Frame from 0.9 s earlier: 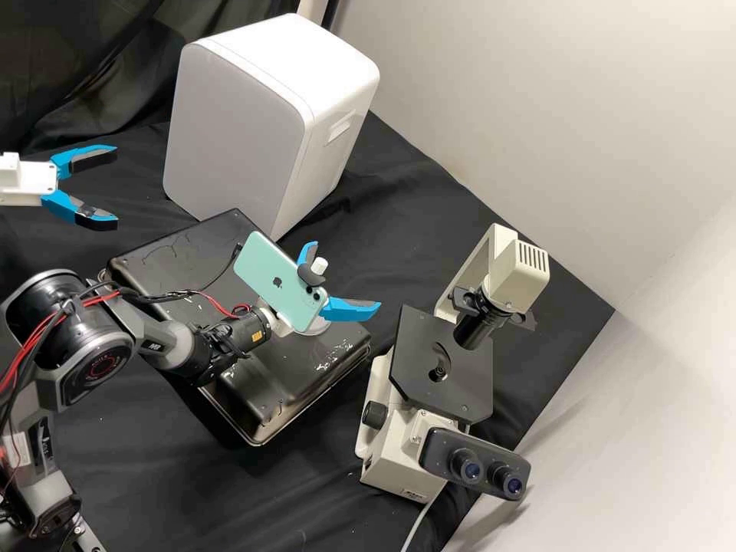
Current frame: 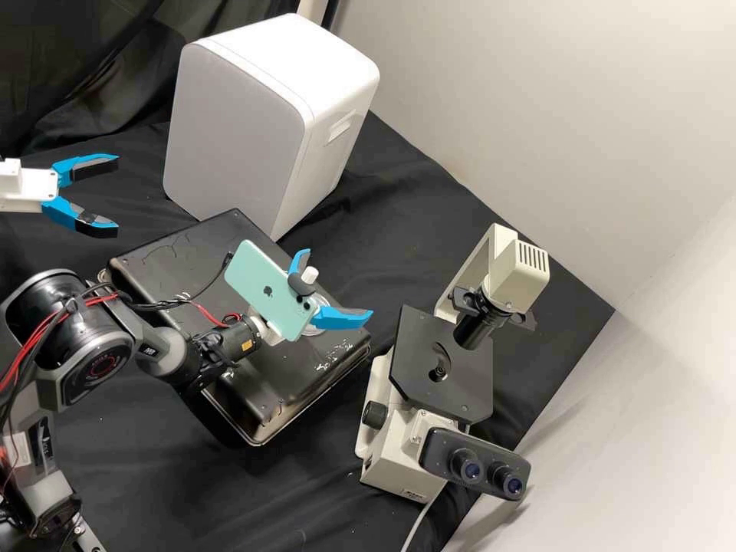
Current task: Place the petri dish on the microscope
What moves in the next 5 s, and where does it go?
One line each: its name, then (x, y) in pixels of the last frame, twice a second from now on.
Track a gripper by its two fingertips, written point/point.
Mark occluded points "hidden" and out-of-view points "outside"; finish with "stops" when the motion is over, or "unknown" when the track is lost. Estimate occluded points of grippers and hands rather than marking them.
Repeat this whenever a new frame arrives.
clear petri dish: (308, 312) (308, 312) (308, 312) (308, 312) (308, 312) (309, 311) (310, 311) (315, 312) (331, 318) (340, 317) (357, 322)
right gripper: (309, 252)/(373, 314) (300, 268)/(359, 330) (296, 275)/(353, 337) (296, 274)/(353, 335) (296, 272)/(353, 331) (298, 272)/(353, 327) (301, 273)/(352, 322) (306, 275)/(356, 326) (323, 279)/(371, 337) (334, 277)/(380, 336) (352, 282)/(397, 342)

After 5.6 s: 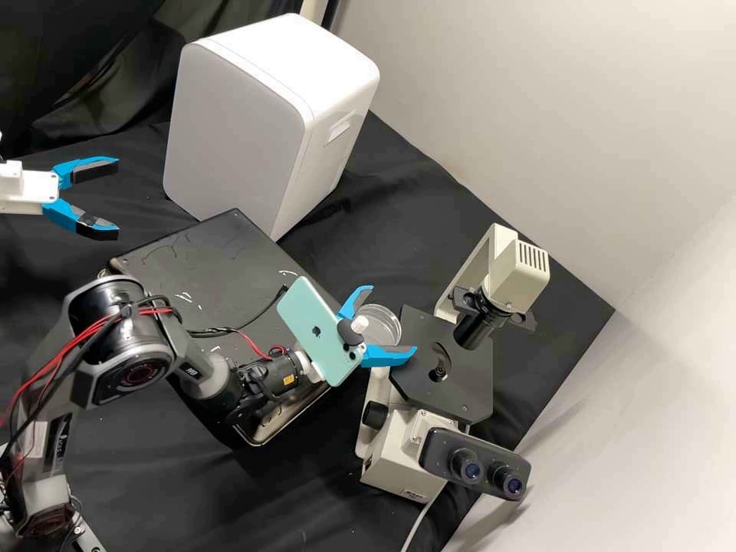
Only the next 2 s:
clear petri dish: (376, 328) (376, 317) (375, 317) (431, 350) (434, 352)
right gripper: (374, 287)/(416, 350) (365, 279)/(420, 324) (362, 281)/(419, 324) (432, 311)/(470, 373) (435, 313)/(473, 376)

